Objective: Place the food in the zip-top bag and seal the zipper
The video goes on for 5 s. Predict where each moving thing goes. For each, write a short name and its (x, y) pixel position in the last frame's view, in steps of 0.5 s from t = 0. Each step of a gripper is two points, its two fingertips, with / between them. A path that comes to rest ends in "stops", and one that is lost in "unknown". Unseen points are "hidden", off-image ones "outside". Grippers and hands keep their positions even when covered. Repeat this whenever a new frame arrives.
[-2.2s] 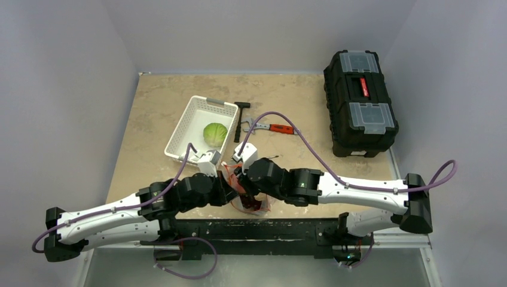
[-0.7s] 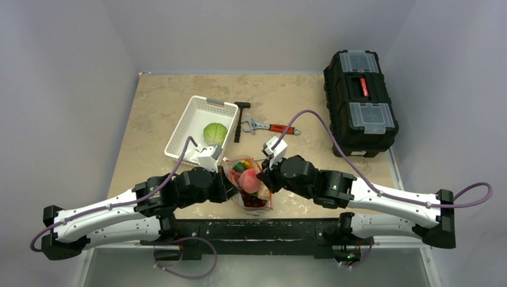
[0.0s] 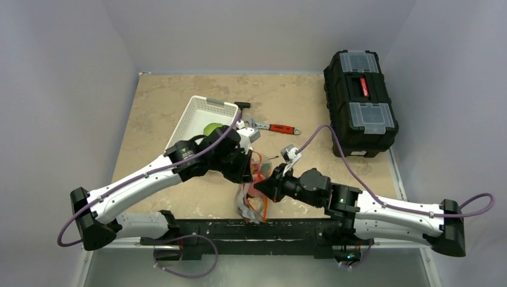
clear zip-top bag with orange zipper: (253, 189) (250, 189) (247, 189) (247, 190) (245, 193) (244, 193) (244, 192) (244, 193) (245, 192) (238, 184) (234, 177)
pink peach: (254, 187) (251, 188) (248, 186) (246, 187) (241, 188) (239, 187) (239, 187) (239, 187) (240, 186) (234, 183) (229, 180)
robot's left gripper: (252, 180)/(253, 180) (249, 183)/(251, 184) (238, 181)/(248, 183) (234, 173)/(245, 174) (237, 167)/(251, 165) (236, 164)/(247, 163) (223, 158)/(241, 159) (230, 158)/(245, 158) (235, 157)/(240, 157) (238, 154)/(239, 154) (245, 156)/(246, 157)
robot's right gripper: (254, 185)/(255, 185) (251, 185)/(252, 184) (249, 184)/(250, 183) (249, 184)/(249, 184) (240, 188)/(241, 188) (238, 188)/(238, 188) (238, 188)/(239, 188) (238, 188)/(239, 188) (237, 190)/(238, 189) (232, 193)/(243, 177) (251, 160)/(263, 143)

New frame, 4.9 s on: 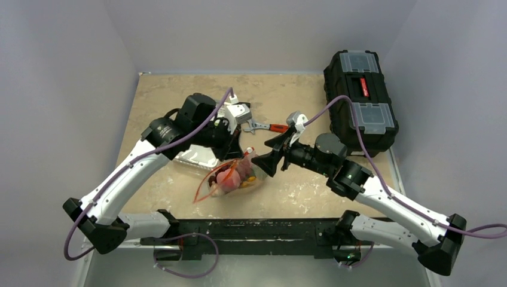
clear zip-top bag with orange zipper: (232, 176) (246, 187) (246, 188) (247, 190) (248, 192) (249, 193) stops
pink peach: (228, 180) (235, 182) (235, 183) (235, 185) (236, 188) (237, 190) stops
robot's left gripper: (244, 155)/(244, 156) (251, 168)/(251, 169) (252, 169)/(252, 170) (253, 168)/(254, 176) (254, 174)/(254, 175) (252, 175)/(252, 176) (252, 175)/(252, 176) (252, 175)/(252, 176) (252, 177)/(252, 177) (252, 177)/(252, 178) (249, 181)/(249, 181)
robot's right gripper: (252, 160)/(264, 144) (254, 182)/(257, 163) (254, 177)/(254, 175) (256, 176)/(256, 175) (257, 177)/(258, 175) (259, 168)/(264, 159) (260, 167)/(263, 162) (260, 170)/(263, 165) (257, 175)/(257, 173) (254, 174)/(255, 173) (248, 179)/(248, 177)

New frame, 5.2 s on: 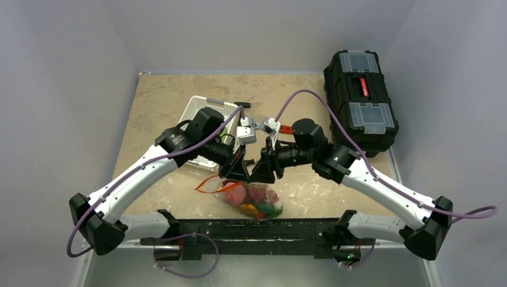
clear zip-top bag with orange zipper: (246, 197) (247, 198) (247, 198) (247, 198) (248, 198) (248, 197) (249, 197) (249, 196) (250, 194) (251, 187) (253, 186)
pink peach: (234, 193) (235, 195) (235, 195) (235, 195) (236, 194) (238, 193) (238, 192) (237, 192) (240, 191) (242, 186) (243, 185)
robot's left gripper: (250, 180)/(250, 181) (252, 179)/(252, 180) (252, 179)/(252, 180) (252, 179)/(252, 180) (254, 174)/(254, 182) (257, 169)/(258, 176) (259, 166)/(260, 175) (258, 174)/(258, 177) (258, 171)/(258, 173) (258, 163)/(259, 165) (256, 167)/(257, 168)
robot's right gripper: (249, 179)/(252, 172) (261, 178)/(263, 172) (259, 176)/(260, 174) (257, 178)/(258, 176) (260, 176)/(261, 175) (260, 175)/(260, 174) (259, 174)/(259, 173) (260, 174)/(260, 173) (260, 170)/(261, 169) (264, 159)/(265, 158) (283, 148)/(284, 148)

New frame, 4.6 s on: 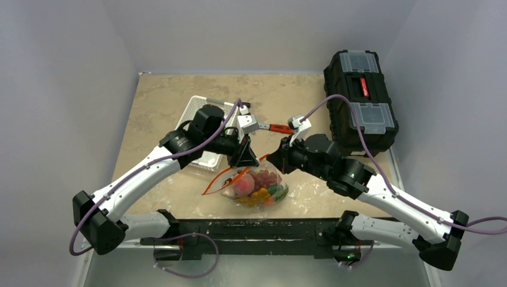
clear zip-top bag with orange zipper: (252, 184) (253, 187) (253, 190) (253, 190) (253, 190) (255, 181) (258, 181) (262, 180) (261, 182) (260, 186) (258, 189)
pink peach: (243, 184) (243, 186) (242, 187) (242, 188) (243, 187) (249, 182) (253, 178) (259, 176) (258, 179) (257, 183) (256, 185)
robot's left gripper: (258, 163)/(259, 164) (256, 168)/(256, 169) (255, 171)/(256, 173) (256, 172)/(256, 173) (255, 172)/(256, 174) (259, 165)/(259, 167) (258, 165)/(259, 166) (257, 166)/(258, 167) (254, 171)/(254, 173) stops
robot's right gripper: (269, 156)/(270, 155) (281, 151)/(282, 151) (262, 170)/(270, 161) (261, 169)/(269, 156) (259, 172)/(259, 171) (270, 156)/(271, 155) (281, 152)/(282, 152) (295, 150)/(296, 150) (312, 146)/(314, 146) (263, 164)/(272, 150) (257, 175)/(258, 169)

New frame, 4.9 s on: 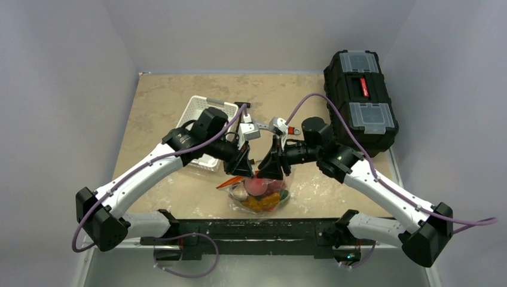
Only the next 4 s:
clear zip-top bag with orange zipper: (258, 189) (258, 189) (269, 183) (280, 176) (294, 170) (296, 174) (297, 179) (298, 183) (299, 183)
pink peach: (256, 185) (255, 186) (267, 176) (279, 165) (295, 156) (290, 164) (284, 172) (280, 178) (280, 178)
robot's left gripper: (254, 174)/(254, 176) (253, 174)/(254, 176) (254, 168)/(255, 169) (254, 163)/(254, 165) (248, 160)/(252, 169) (229, 141)/(237, 151) (226, 138)/(235, 148) (221, 137)/(231, 147) (190, 141)/(202, 149)
robot's right gripper: (257, 175)/(258, 168) (256, 174)/(257, 169) (265, 161)/(265, 161) (287, 148)/(289, 148) (305, 147)/(306, 147) (342, 140)/(343, 140) (285, 166)/(286, 166) (266, 179)/(276, 178) (295, 145)/(316, 141)

